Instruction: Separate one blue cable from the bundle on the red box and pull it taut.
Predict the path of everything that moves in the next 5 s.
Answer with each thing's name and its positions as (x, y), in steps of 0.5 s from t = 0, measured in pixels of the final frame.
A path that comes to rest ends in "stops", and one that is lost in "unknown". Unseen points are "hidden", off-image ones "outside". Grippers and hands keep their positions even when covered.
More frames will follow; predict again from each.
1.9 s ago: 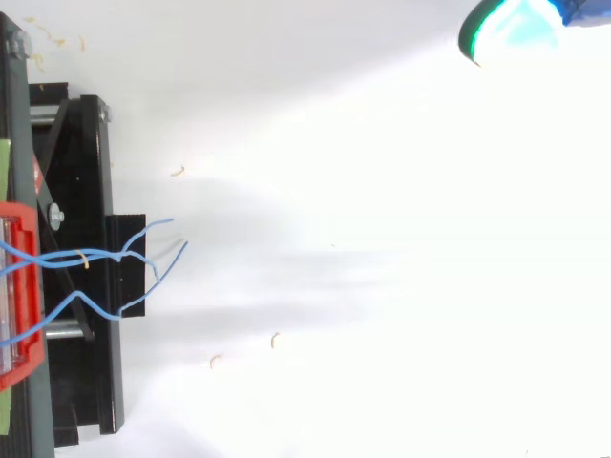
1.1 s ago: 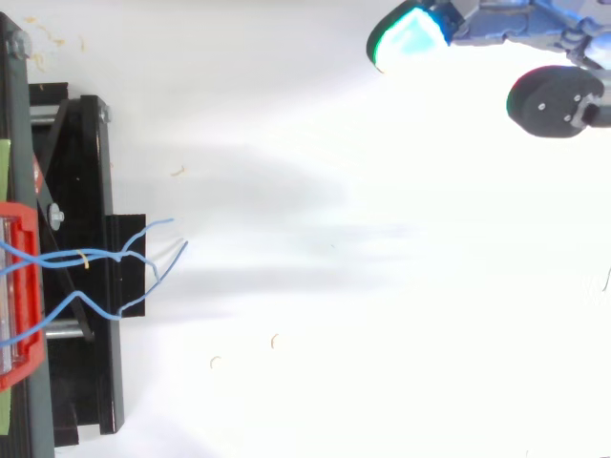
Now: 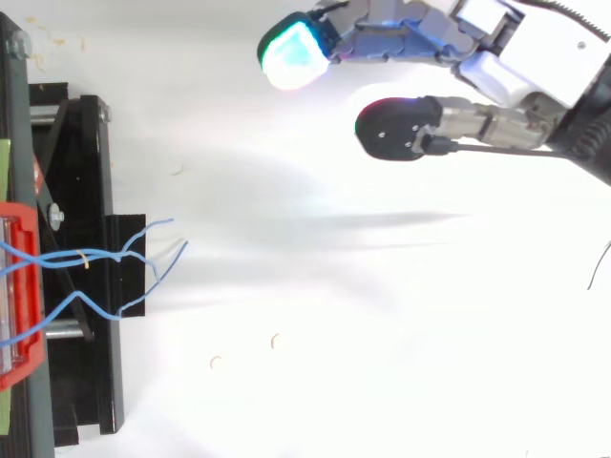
blue cable: (88, 259) (88, 259) (88, 259) (88, 259) (89, 259) (89, 259) (94, 264) (102, 274) (99, 286) (96, 317) (103, 358)
blue cable: (86, 253) (86, 253) (86, 253) (86, 253) (86, 253) (86, 253) (88, 257) (91, 265) (94, 273) (95, 302) (103, 335)
kinked blue cable: (97, 307) (97, 307) (97, 307) (97, 307) (97, 307) (97, 307) (97, 307) (97, 307) (97, 309) (90, 351) (98, 377)
small yellow band: (83, 259) (83, 259) (83, 259) (83, 259) (83, 259) (83, 259) (83, 262) (83, 269) (84, 279) (84, 307) hidden
robot's hand: (348, 108) (307, 116) (260, 125) (208, 156) (194, 190) (177, 204) (156, 238) (156, 284) (145, 299) (147, 335) (157, 355)

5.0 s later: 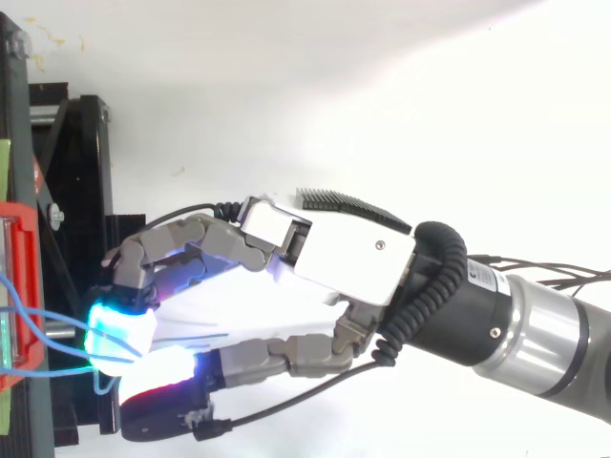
blue cable: (103, 358) (101, 361) (106, 367) (116, 374) (116, 373) (110, 365) (117, 365) stops
blue cable: (103, 335) (106, 343) (111, 353) (120, 356) (122, 345) (118, 341) (120, 351) (121, 356) (121, 357) (121, 353) (121, 351)
kinked blue cable: (98, 377) (94, 369) stops
robot's hand: (157, 355) (167, 362) (172, 362) (175, 365) (170, 367) (167, 364) (170, 364) (181, 364) (182, 365) (180, 363) (184, 366)

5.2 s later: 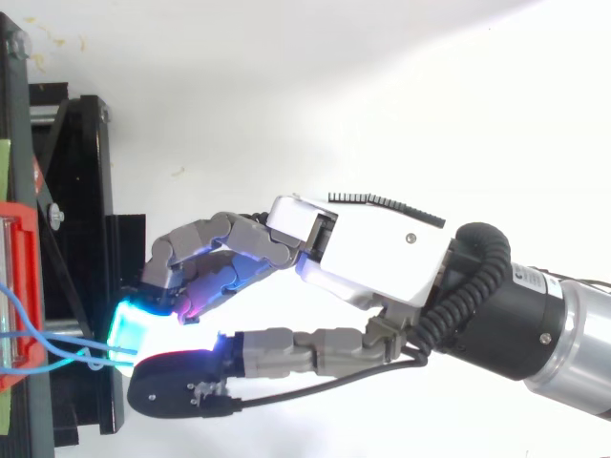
blue cable: (120, 364) (117, 365) (116, 367) (120, 370) (121, 371) (122, 373) (122, 374) (134, 376) (160, 318) (166, 295) (157, 374)
blue cable: (122, 350) (119, 359) (118, 366) (124, 366) (126, 367) (128, 367) (128, 367) (139, 366) (164, 314) (170, 289) (162, 373)
small yellow band: hidden hidden (116, 371) (116, 372) (116, 373) (116, 374) (116, 373) (118, 370) (121, 320) (115, 301) (106, 345)
robot's hand: (188, 365) (190, 346) (196, 355) (201, 364) (198, 363) (204, 369) (203, 367) (235, 377) (322, 310) (379, 260) (360, 388)

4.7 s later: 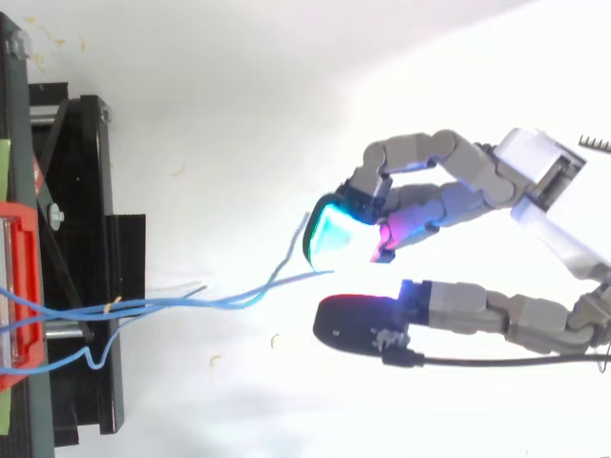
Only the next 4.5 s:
blue cable: (164, 302) (153, 422) (134, 455) stops
blue cable: (168, 302) (158, 420) (116, 454) stops
small yellow band: (112, 305) (102, 371) (78, 388) stops
robot's hand: (378, 285) (346, 420) (316, 456) (316, 456) (317, 456) (316, 452) stops

